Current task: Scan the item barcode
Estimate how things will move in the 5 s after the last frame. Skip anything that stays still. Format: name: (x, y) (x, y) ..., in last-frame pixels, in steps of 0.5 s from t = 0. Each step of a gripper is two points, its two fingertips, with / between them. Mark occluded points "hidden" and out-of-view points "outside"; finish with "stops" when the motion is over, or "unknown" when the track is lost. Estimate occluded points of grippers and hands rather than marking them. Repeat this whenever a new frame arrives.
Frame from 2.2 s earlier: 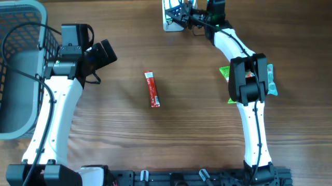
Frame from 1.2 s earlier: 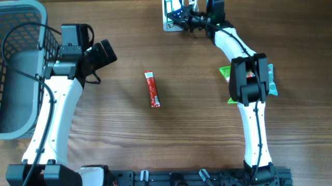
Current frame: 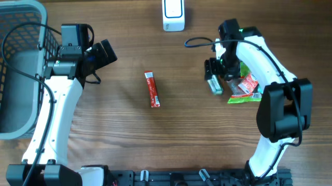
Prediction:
red coffee stick sachet: (152, 89) (152, 89) (152, 89) (152, 89) (152, 89) (152, 89) (157, 91) (163, 93) (163, 93) (163, 98) (163, 101)
small dark green and white box: (214, 84) (214, 85) (215, 85) (221, 83) (224, 82) (224, 82) hidden hidden hidden hidden hidden
robot's right gripper: (206, 79)/(224, 79) (190, 73)/(213, 70) (197, 85)/(203, 84) (180, 77)/(191, 76) (141, 78)/(147, 76) (141, 77)/(141, 77) (162, 81)/(163, 81) (179, 91)/(182, 91) (172, 75)/(175, 75) (179, 101)/(182, 100) (175, 104)/(182, 102)

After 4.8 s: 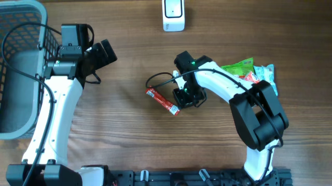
red coffee stick sachet: (162, 101) (163, 101) (162, 100) (162, 101) (162, 101) (162, 101) (166, 101) (170, 97) (174, 93) (176, 91) (175, 90)
robot's right gripper: (179, 108)/(183, 106) (170, 107)/(177, 103) (170, 105)/(176, 98) (167, 104)/(175, 96) (169, 109)/(176, 102) (168, 109)/(174, 102) (173, 107)/(173, 106) (178, 105)/(178, 104) (185, 104)/(185, 104) (182, 98)/(182, 97) (180, 96)/(190, 89)

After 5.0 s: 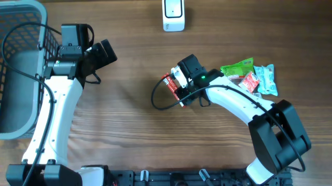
red coffee stick sachet: (175, 90) (175, 90) (175, 90) (175, 90) (175, 90) (175, 90) (174, 91) (170, 89) (166, 85) (172, 83) (176, 83)
robot's left gripper: (85, 62)/(110, 51) (85, 62)/(110, 51) (85, 61)/(110, 50) (125, 61)/(145, 55) (166, 78)/(172, 76) (163, 81)/(169, 80) (163, 80)/(172, 78) (170, 79)/(170, 79) (162, 68)/(162, 68) (170, 68)/(170, 68) (172, 69)/(172, 69)
robot's right gripper: (180, 96)/(190, 89) (179, 97)/(188, 93) (185, 96)/(193, 94) (191, 90)/(200, 89) (198, 87)/(209, 87) (197, 87)/(208, 86) (197, 92)/(208, 92) (194, 93)/(204, 92) (188, 92)/(196, 91) (172, 91)/(177, 90) (171, 92)/(174, 91)

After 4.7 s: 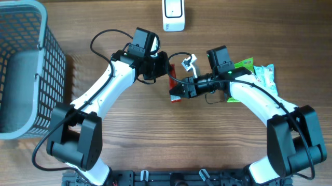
red coffee stick sachet: (174, 83) (177, 83) (184, 74) (201, 43) hidden hidden hidden hidden hidden hidden (201, 52)
robot's left gripper: (171, 68)/(171, 68) (172, 68)/(172, 68) (148, 64)/(166, 53) (99, 38)/(118, 23) (79, 40)/(100, 22) stops
robot's right gripper: (171, 92)/(174, 92) (173, 91)/(173, 91) (181, 89)/(181, 89) (206, 40)/(207, 40) outside (186, 1)/(186, 1) (194, 12)/(194, 12) (195, 16)/(195, 16) (192, 8)/(192, 8) (189, 16)/(189, 15) (202, 47)/(202, 47)

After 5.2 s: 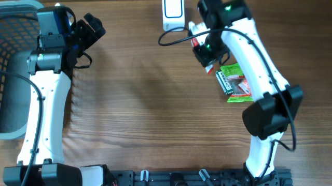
red coffee stick sachet: (201, 52) (202, 62) (204, 73) (205, 81) stops
robot's right gripper: (204, 65)/(204, 64) (211, 80)/(215, 79) (194, 77)/(215, 71) (185, 54)/(207, 49) (183, 44)/(205, 38) (199, 19)/(230, 8) (256, 60)/(301, 43) (276, 91)/(319, 89) (264, 92)/(304, 87) (245, 91)/(278, 87) (237, 95)/(264, 93)

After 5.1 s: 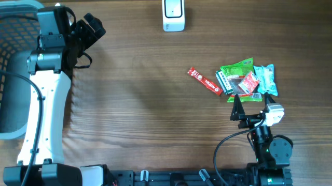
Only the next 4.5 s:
robot's left gripper: (79, 40)/(99, 23) (79, 40)/(99, 23) (78, 41)/(99, 23) (39, 59)/(66, 43) (35, 152)/(64, 143) (43, 161)/(71, 153) (40, 113)/(67, 112) (69, 92)/(91, 90) (83, 102)/(103, 94) (81, 101)/(105, 96)

